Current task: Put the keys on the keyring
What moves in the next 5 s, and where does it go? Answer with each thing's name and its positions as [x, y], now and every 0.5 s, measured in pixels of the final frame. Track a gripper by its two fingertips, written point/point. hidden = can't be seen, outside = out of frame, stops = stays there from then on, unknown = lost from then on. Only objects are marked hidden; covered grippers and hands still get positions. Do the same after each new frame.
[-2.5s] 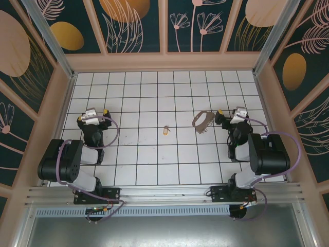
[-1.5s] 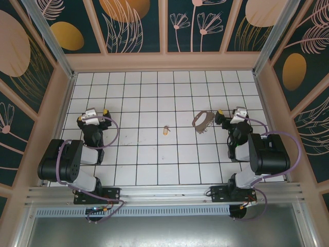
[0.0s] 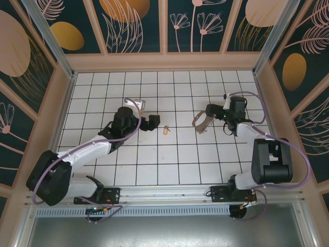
metal keyring plate with rings: [204, 121] [204, 121] [204, 121] [201, 124] [192, 132] [191, 133] [191, 133] [191, 133] [191, 133] [190, 134] [185, 134]
robot's left gripper: [143, 112]/[158, 115] [155, 118]/[170, 123] [155, 117]/[169, 122] [151, 118]/[166, 122] [147, 118]/[162, 123] [146, 118]/[162, 123] [147, 118]/[162, 123] [147, 119]/[162, 125] [146, 119]/[161, 124] [145, 118]/[160, 124] [143, 118]/[158, 124]
robot's right gripper: [209, 107]/[225, 110] [213, 103]/[226, 105] [208, 111]/[217, 112] [205, 113]/[213, 113] [193, 123]/[202, 122] [200, 113]/[208, 112] [200, 119]/[203, 119] [199, 121]/[203, 120] [200, 121]/[202, 121] [200, 121]/[200, 121] [191, 118]/[191, 118]

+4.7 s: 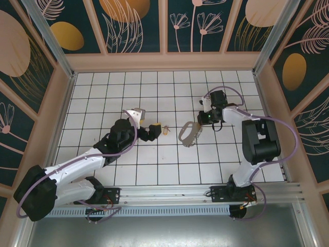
metal keyring plate with rings: [190, 134] [181, 135] [169, 140] [164, 141] [167, 150] [161, 147] [165, 150] [161, 146] [157, 142] [159, 146] [164, 147]
robot's left gripper: [145, 118]/[160, 124] [143, 117]/[157, 125] [147, 123]/[154, 134] [155, 128]/[159, 139] [160, 128]/[163, 140] [163, 135]/[163, 136] [161, 134]/[161, 134] [160, 135]/[160, 135] [160, 134]/[160, 134] [158, 131]/[160, 136] [158, 134]/[159, 138]
robot's right gripper: [199, 120]/[199, 120] [182, 120]/[182, 120] [172, 126]/[172, 126] [168, 132]/[168, 132] [166, 135]/[166, 134] [165, 135]/[164, 135] [166, 140]/[165, 133] [163, 136]/[164, 131] [161, 135]/[161, 135] [162, 135]/[162, 135] [163, 137]/[163, 137]

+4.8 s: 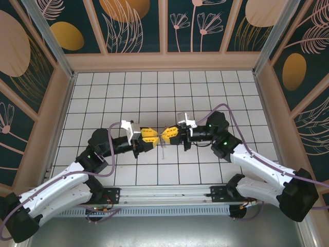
robot's left gripper: [157, 134]/[159, 138] [159, 134]/[160, 138] [162, 137]/[162, 137] [159, 137]/[159, 137] [160, 135]/[160, 135] [160, 137]/[160, 137] [159, 135]/[161, 140] [158, 137]/[159, 144] [159, 138]/[160, 142] [162, 140]/[162, 140] [161, 141]/[161, 141]
robot's right gripper: [163, 136]/[163, 136] [163, 137]/[163, 137] [164, 136]/[164, 136] [168, 137]/[169, 130] [164, 137]/[165, 133] [162, 138]/[163, 135] [162, 137]/[162, 137] [163, 140]/[163, 139] stops

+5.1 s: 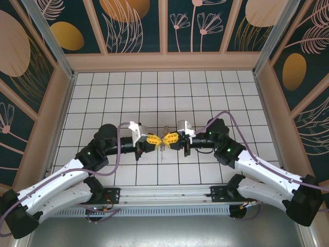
robot's right gripper: [164, 140]/[164, 140] [164, 141]/[164, 139] [163, 139]/[163, 139] [163, 139]/[163, 139] [163, 141]/[163, 138] [162, 140]/[164, 133] [162, 140]/[163, 134] [162, 137]/[162, 137] [161, 139]/[161, 139] stops

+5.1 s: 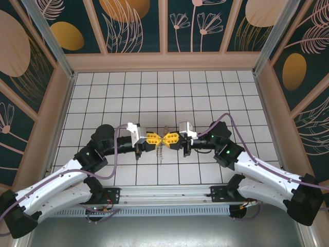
metal keyring plate with rings: [160, 151] [161, 149] [152, 143] [148, 146] [148, 146] [148, 147] [148, 148] [148, 147] [152, 144] stops
key with yellow tag: [166, 130] [166, 130] [166, 130] [166, 130] [166, 130] [166, 130] [164, 130] [162, 131] [156, 138] stops
robot's left gripper: [162, 140]/[162, 140] [160, 137]/[160, 137] [148, 133]/[148, 133] [141, 137]/[141, 137] [143, 138]/[143, 138] [144, 138]/[144, 138] [143, 138]/[143, 138] [144, 137]/[144, 137] [148, 136]/[148, 136] [153, 136]/[153, 136] [153, 136]/[153, 136]
robot's right gripper: [163, 141]/[163, 140] [164, 143]/[165, 133] [173, 114]/[181, 108] [170, 121]/[176, 117] [167, 126]/[171, 123] [166, 128]/[168, 126] [167, 126]/[167, 126] [162, 128]/[162, 128] [158, 133]/[158, 133] [157, 134]/[157, 134] [160, 132]/[160, 132]

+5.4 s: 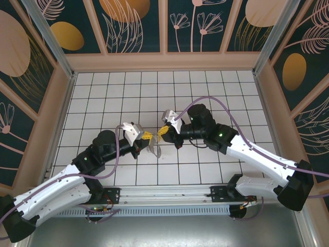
metal keyring plate with rings: [154, 147] [156, 145] [156, 146] [155, 146] [154, 145] [155, 144] [156, 143] [153, 143] [153, 145] [156, 149] [158, 153]
key with yellow tag: [158, 137] [157, 138] [155, 138] [155, 137] [155, 137] [156, 135] [156, 135] [154, 136] [154, 139] [156, 143] [157, 146]
robot's left gripper: [152, 135]/[152, 135] [152, 135]/[152, 135] [152, 135]/[152, 135] [152, 135]/[152, 135] [152, 135]/[152, 135] [152, 135]/[152, 135] [151, 135]/[151, 135] [151, 134]/[151, 134] [152, 135]/[152, 135] [156, 142]/[156, 142] [156, 143]/[156, 143]
robot's right gripper: [159, 134]/[159, 134] [157, 135]/[157, 135] [155, 133]/[155, 133] [156, 133]/[156, 133] [156, 133]/[156, 133] [157, 130]/[157, 130] [156, 131]/[156, 131] [156, 133]/[157, 131] [163, 138]/[164, 130] [163, 143]/[163, 137] [160, 144]/[159, 140]

